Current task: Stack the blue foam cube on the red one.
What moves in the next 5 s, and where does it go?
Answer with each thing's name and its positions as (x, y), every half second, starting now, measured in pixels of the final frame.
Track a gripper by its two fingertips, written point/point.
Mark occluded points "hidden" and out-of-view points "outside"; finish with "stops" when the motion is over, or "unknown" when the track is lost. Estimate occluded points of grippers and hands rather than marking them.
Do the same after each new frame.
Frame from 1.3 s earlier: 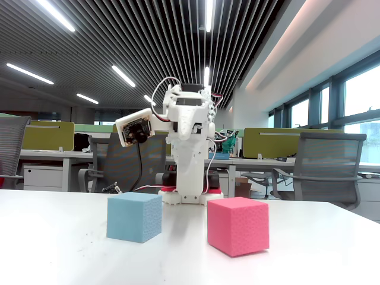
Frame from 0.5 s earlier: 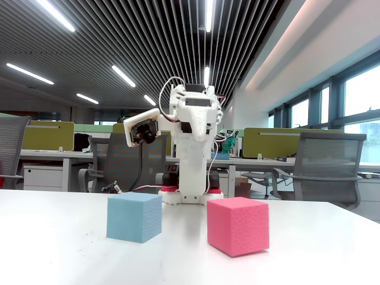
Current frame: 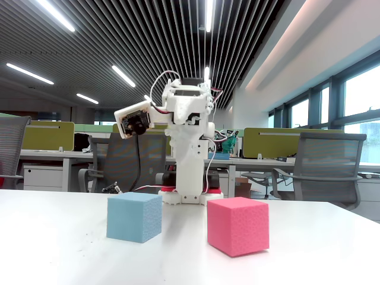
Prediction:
blue foam cube: (135, 217) (135, 217) (135, 217) (135, 217) (135, 217) (135, 216) (135, 205) (150, 155) (203, 128) (234, 142) (241, 168)
white robot gripper: (179, 121)/(182, 137) (154, 139)/(169, 153) (129, 158)/(156, 170) (104, 176)/(143, 187) (114, 195)/(149, 197) (120, 208)/(152, 204) (120, 197)/(150, 195) (139, 141)/(162, 147) (198, 110)/(203, 121) (233, 127)/(228, 135) (241, 155)/(233, 160)

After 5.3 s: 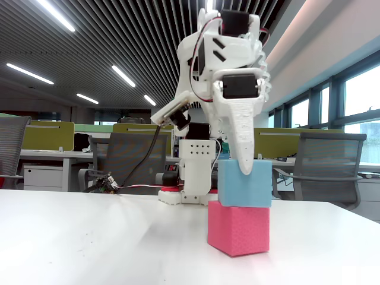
white robot gripper: (246, 173)/(237, 175) (239, 142)/(233, 157) (231, 111)/(229, 140) (223, 89)/(225, 130) (217, 103)/(220, 144) (215, 120)/(217, 157) (212, 138)/(215, 170) (211, 150)/(213, 179) (208, 148)/(212, 179) (211, 159)/(213, 186) (209, 150)/(212, 186)

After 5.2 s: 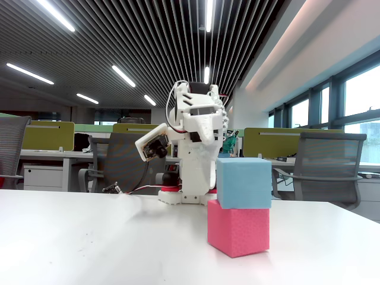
white robot gripper: (208, 142)/(212, 186) (210, 159)/(212, 186) (211, 160)/(213, 186) (211, 161)/(213, 186) (211, 156)/(213, 183) (214, 149)/(215, 179) (215, 146)/(217, 178) stops

